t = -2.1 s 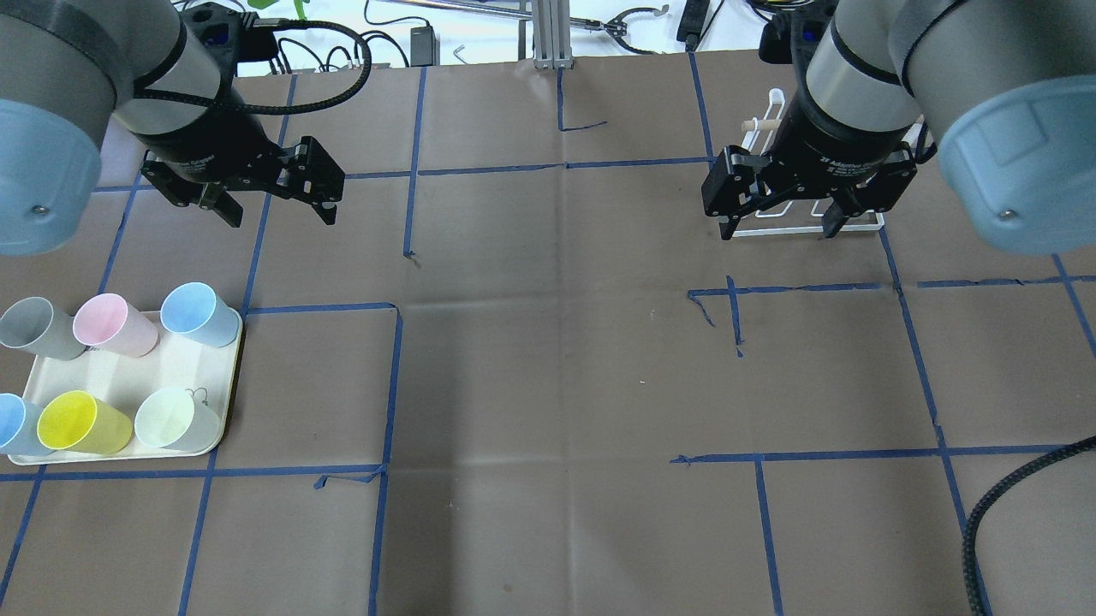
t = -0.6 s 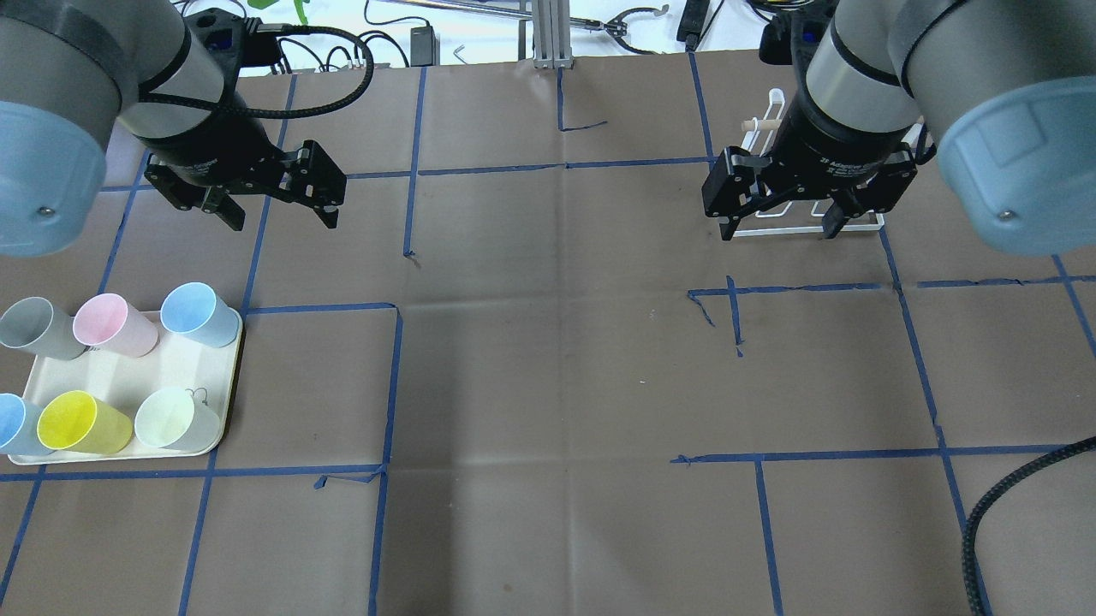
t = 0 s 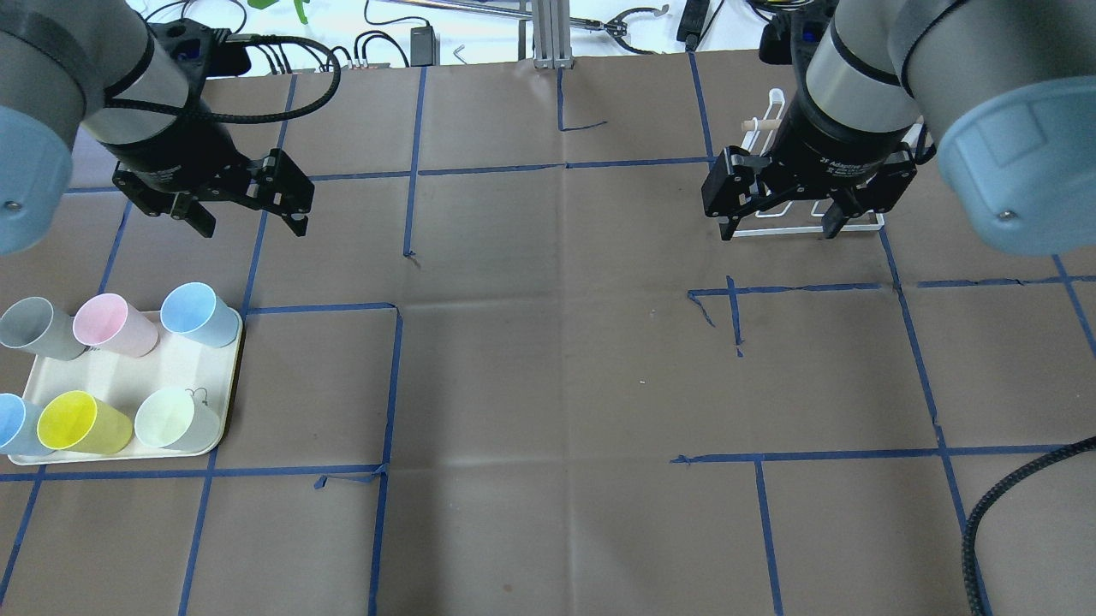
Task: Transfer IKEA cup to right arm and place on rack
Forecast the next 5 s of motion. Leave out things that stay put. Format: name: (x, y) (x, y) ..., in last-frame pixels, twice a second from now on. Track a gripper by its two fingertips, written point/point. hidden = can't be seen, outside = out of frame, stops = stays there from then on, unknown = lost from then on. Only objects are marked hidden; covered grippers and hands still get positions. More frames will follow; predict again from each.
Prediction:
light blue cup: (200, 315) (200, 315) (200, 315) (200, 315) (200, 315) (200, 315) (199, 315) (194, 315) (158, 285) (139, 225) (187, 141)
robot's left gripper: (216, 230)/(300, 229) (117, 246)/(197, 247) (98, 266)/(172, 267) (143, 286)/(210, 288) (174, 307)/(236, 308) (184, 316)/(244, 317) (187, 316)/(241, 317) (207, 313)/(217, 313) (177, 280)/(178, 280) (128, 219)/(129, 219) (183, 135)/(185, 135)
robot's right gripper: (727, 233)/(820, 233) (726, 233)/(820, 233) (727, 233)/(820, 232) (727, 233)/(820, 232) (727, 233)/(820, 233) (727, 233)/(820, 233) (727, 234)/(820, 233) (727, 234)/(820, 234) (720, 218)/(813, 219) (672, 179)/(753, 184) (623, 153)/(694, 174)

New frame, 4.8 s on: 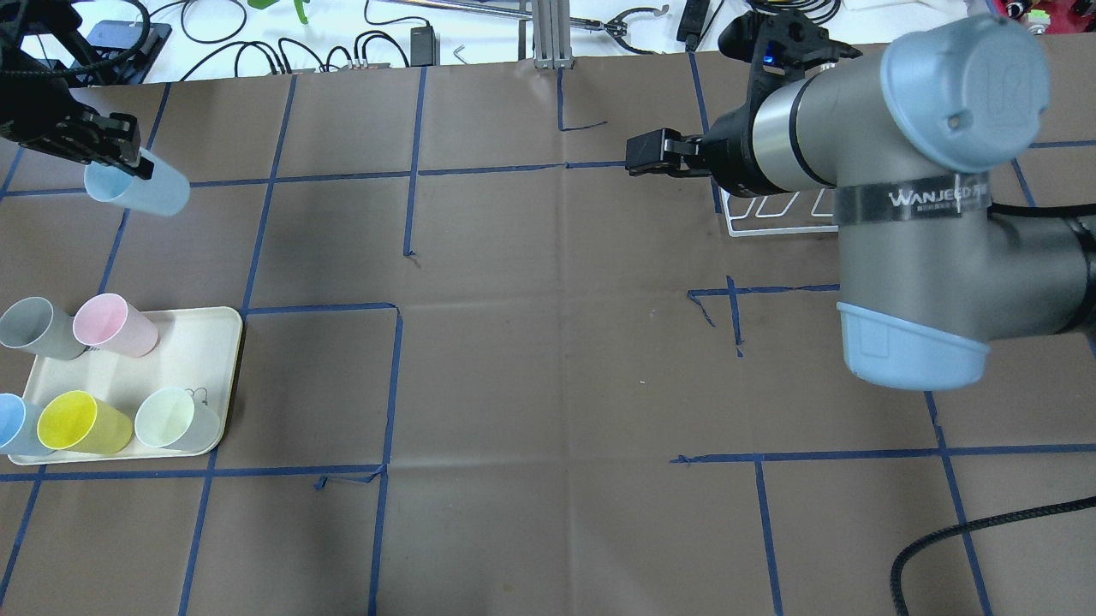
light blue cup: (137, 183) (250, 87) (358, 52) (435, 106) (492, 147) (525, 158) (535, 164) (541, 169) stops
robot's left gripper: (146, 173)/(147, 173) (246, 83)/(247, 83) (350, 50)/(351, 50) (427, 117)/(428, 118) (491, 178)/(491, 178) (522, 186)/(523, 186) (531, 189)/(532, 190) (536, 193)/(537, 193) stops
robot's right gripper: (636, 166)/(710, 177) (614, 144)/(677, 180) (603, 165)/(639, 227) (618, 178)/(623, 255) (619, 173)/(619, 251) (588, 174)/(590, 252) (568, 144)/(570, 223) (558, 130)/(562, 209) (553, 121)/(558, 201) (551, 129)/(556, 207) (547, 127)/(555, 205)

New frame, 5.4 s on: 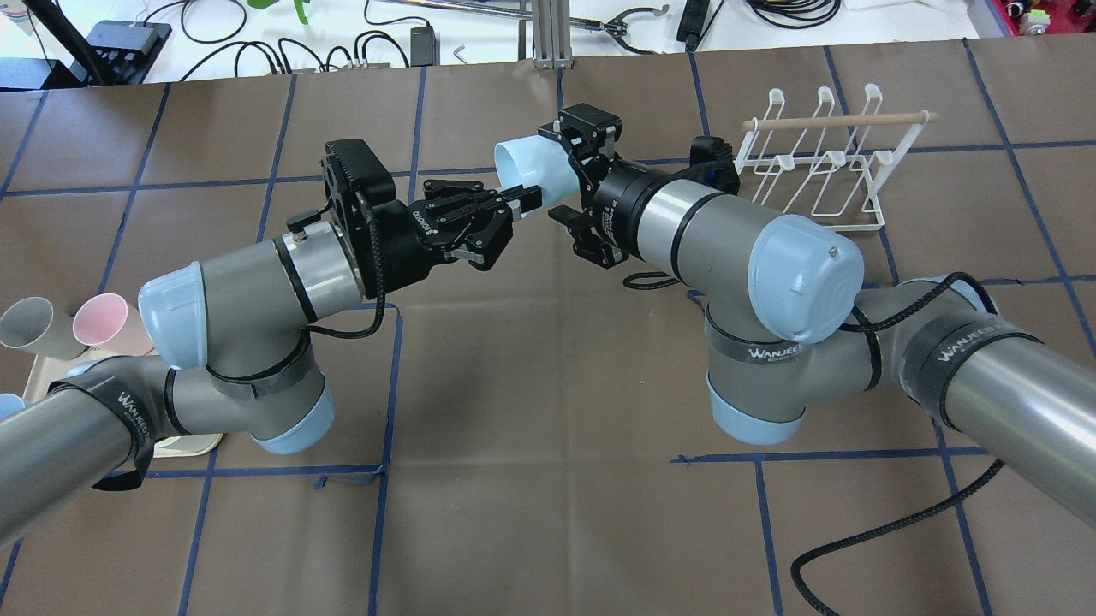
light blue cup: (543, 169) (542, 173) (542, 173) (544, 169) (571, 142) (630, 106) (691, 78) (741, 55) (787, 34) (791, 45) (792, 59)
robot's left gripper: (539, 193)/(540, 193) (538, 192)/(539, 192) (519, 171)/(532, 181) (478, 156)/(528, 188) (423, 140)/(474, 164) (335, 111)/(391, 114) (288, 92)/(353, 78) (274, 149)/(351, 133) (234, 214)/(320, 202) (189, 231)/(276, 224) (80, 325)/(160, 321)
robot's right gripper: (547, 131)/(555, 208) (542, 140)/(549, 199) (542, 140)/(548, 197) (543, 137)/(549, 193) (556, 113)/(561, 171) (636, 67)/(640, 124) (694, 35)/(719, 78) (740, 8)/(781, 29) (769, 14)/(815, 22) (775, 25)/(821, 27) (770, 50)/(815, 52)

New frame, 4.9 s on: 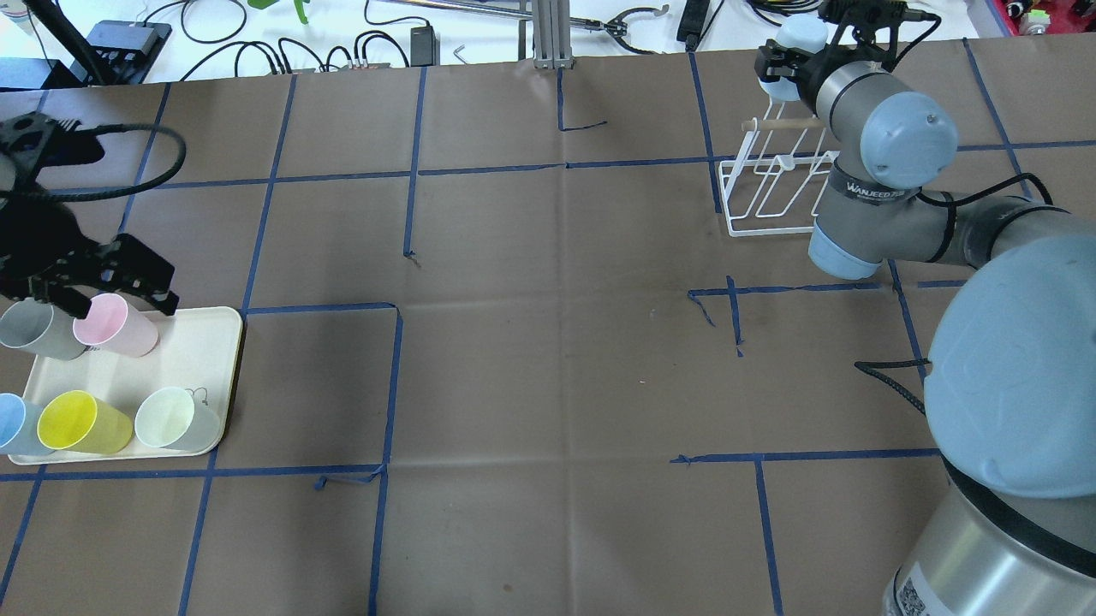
light blue cup: (793, 56) (785, 71) (776, 90) (765, 121) (766, 118) (767, 116) hidden hidden hidden (767, 116) (767, 116)
white cup: (176, 419) (176, 419) (176, 419) (176, 419) (169, 419) (150, 389) (129, 292) (128, 178) (222, 101) (315, 29) (393, 84)
robot's left gripper: (93, 310)/(174, 307) (78, 372)/(152, 367) (128, 397)/(196, 391) (167, 421)/(230, 415) (159, 433)/(207, 431) (177, 404)/(179, 404) (133, 311)/(135, 311) (146, 175)/(148, 175) (250, 70)/(251, 69) (317, 33)/(318, 34) (397, 105)/(398, 106)
robot's right gripper: (771, 47)/(817, 49) (763, 63)/(808, 65) (756, 74)/(808, 76) (753, 71)/(815, 74) (754, 34)/(819, 38) outside/(788, 3) (678, 1)/(744, 35) (642, 48)/(691, 104) (628, 59)/(652, 133) (643, 68)/(644, 151) (647, 72)/(638, 156)

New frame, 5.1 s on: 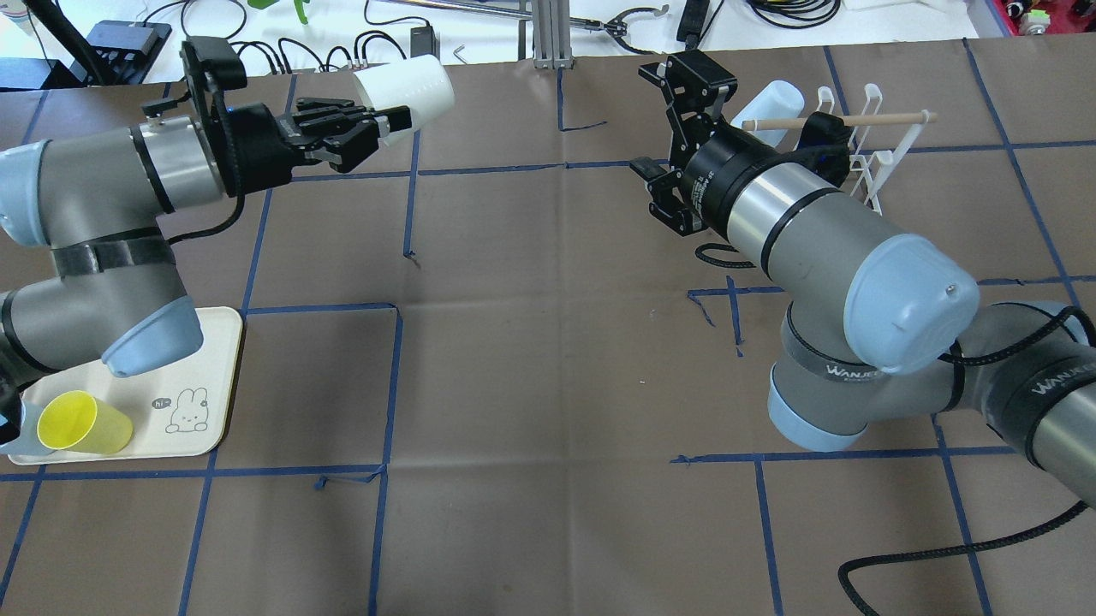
white cup: (406, 92) (465, 128) (496, 141) (515, 147) (515, 147) (515, 147) (515, 147) (514, 146) (512, 145) (513, 145) (518, 133)
robot's left gripper: (410, 114)/(411, 115) (470, 153)/(471, 154) (515, 173)/(516, 174) (520, 173)/(521, 174) (520, 173)/(521, 174) (520, 172)/(521, 173) (520, 172)/(521, 173) (519, 172)/(520, 173) (517, 168)/(521, 172) (493, 146)/(517, 167) (398, 114)/(438, 140)
robot's right gripper: (647, 72)/(637, 157) (634, 82)/(622, 167) (595, 120)/(586, 201) (573, 127)/(567, 209) (544, 108)/(544, 189) (531, 100)/(538, 180) (522, 107)/(530, 184) (517, 108)/(525, 178) (514, 113)/(521, 172) (514, 112)/(521, 171) (513, 95)/(520, 155)

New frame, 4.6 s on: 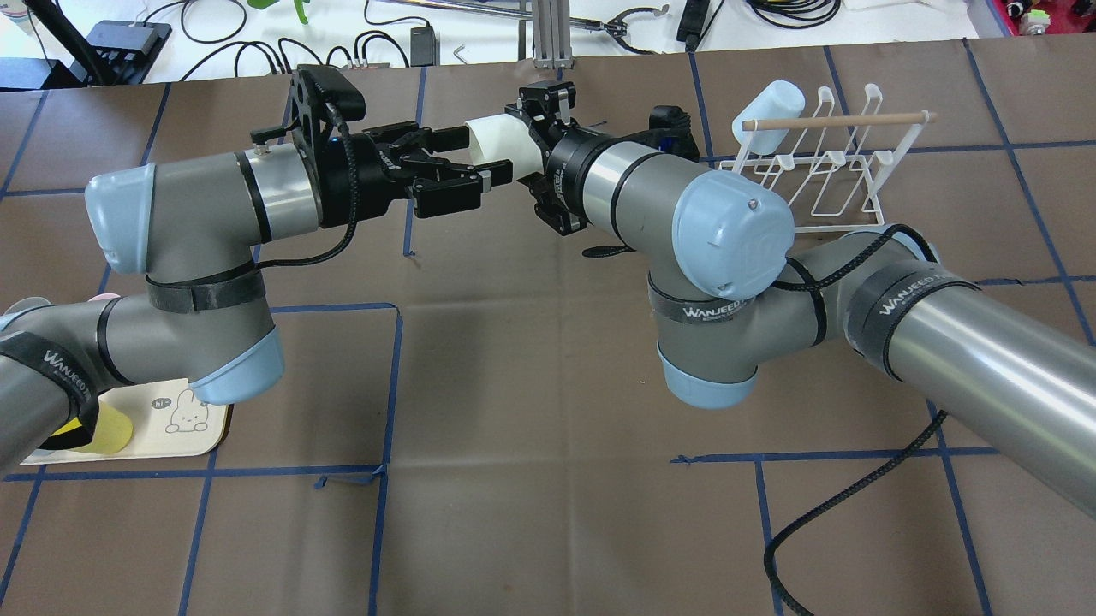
white cup: (514, 145) (519, 128) (593, 88) (696, 58) (793, 42) (869, 36) (881, 41) (893, 47) (899, 54) (883, 67) (863, 113)
robot's left gripper: (476, 139)/(509, 164) (374, 106)/(414, 131) (316, 83)/(363, 90) (305, 94)/(362, 79) (274, 144)/(346, 126) (225, 197)/(310, 183) (220, 222)/(306, 209) (232, 240)/(319, 229) (239, 234)/(326, 227) (242, 221)/(328, 212) (244, 200)/(328, 192)
robot's right gripper: (514, 110)/(521, 169) (518, 91)/(525, 150) (593, 50)/(603, 107) (692, 19)/(713, 68) (785, 3)/(820, 38) (862, 0)/(910, 14) (896, 13)/(946, 18) (896, 31)/(945, 35) (879, 38)/(925, 43) (864, 50)/(915, 54) (860, 56)/(921, 61)

